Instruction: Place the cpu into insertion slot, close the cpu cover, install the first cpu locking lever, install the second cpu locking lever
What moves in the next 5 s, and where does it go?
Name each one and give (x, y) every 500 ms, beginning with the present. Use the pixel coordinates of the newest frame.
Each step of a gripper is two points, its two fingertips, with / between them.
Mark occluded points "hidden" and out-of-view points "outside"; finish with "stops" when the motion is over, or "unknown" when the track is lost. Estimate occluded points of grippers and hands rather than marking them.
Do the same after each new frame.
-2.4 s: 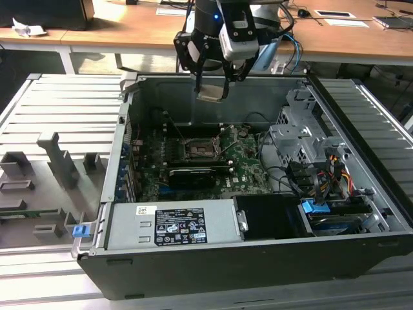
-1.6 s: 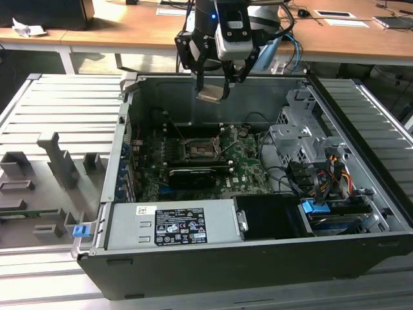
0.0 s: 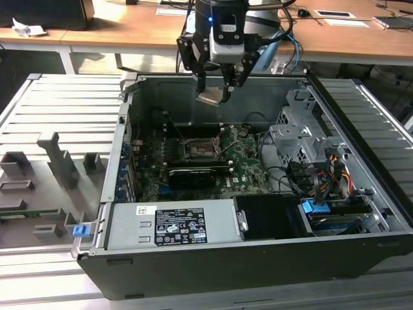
silver CPU chip: (211, 96) (211, 97) (211, 99) (211, 100) (211, 101) (211, 101) stops
gripper: (224, 101)/(203, 94) (224, 102)/(204, 94) (224, 104)/(204, 95) (223, 106)/(204, 98) (223, 107)/(204, 98) (223, 107)/(204, 98) (223, 108)/(205, 98) stops

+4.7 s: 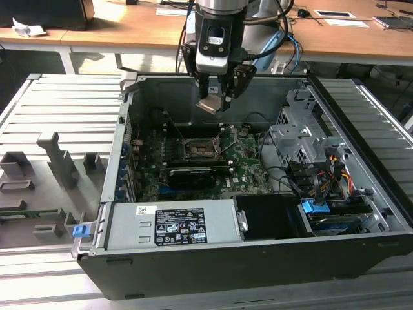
gripper: (223, 110)/(205, 101) (223, 111)/(205, 101) (223, 112)/(205, 102) (223, 112)/(205, 102) (223, 113)/(206, 103) (223, 115)/(206, 104) (222, 116)/(206, 106) stops

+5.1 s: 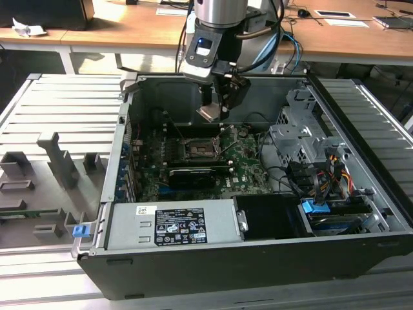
silver CPU chip: (210, 112) (210, 113) (210, 114) (210, 115) (210, 116) (210, 117) (209, 118) stops
gripper: (222, 120)/(207, 108) (221, 121)/(208, 109) (221, 122)/(208, 110) (220, 123)/(208, 111) (220, 124)/(208, 112) (220, 125)/(208, 112) (220, 126)/(208, 114) (219, 127)/(208, 115) stops

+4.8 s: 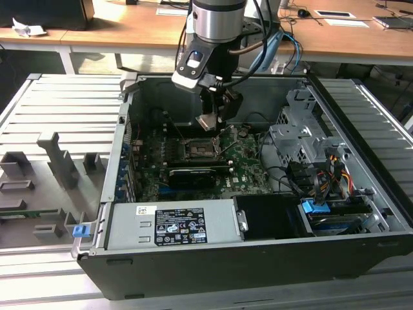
silver CPU chip: (209, 121) (209, 121) (209, 122) (209, 123) (209, 124) (209, 125) (208, 127) (208, 127) (208, 128) (208, 129) (208, 132)
gripper: (219, 129)/(208, 117) (218, 130)/(208, 117) (218, 130)/(208, 117) (218, 131)/(208, 118) (218, 132)/(208, 119) (217, 134)/(208, 121) (215, 136)/(209, 122) (215, 137)/(209, 123) (215, 137)/(210, 123) (214, 139)/(210, 125) (214, 141)/(210, 127)

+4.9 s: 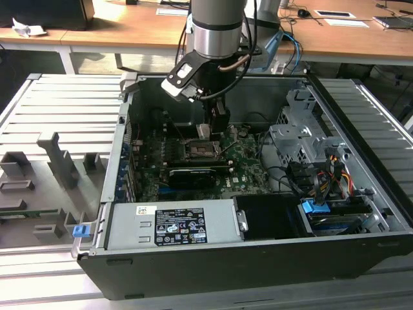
silver CPU chip: (208, 131) (207, 134) (204, 136) (199, 137) (198, 137) (197, 138) (197, 139) (196, 140) (196, 141) (197, 141) (199, 143)
gripper: (214, 141)/(210, 127) (213, 144)/(210, 130) (209, 146)/(206, 132) (203, 147)/(200, 132) (201, 148)/(198, 133) (201, 148)/(198, 134) (200, 149)/(198, 135) (199, 150)/(197, 136) (198, 150)/(196, 137) (200, 150)/(197, 137) (202, 151)/(200, 138)

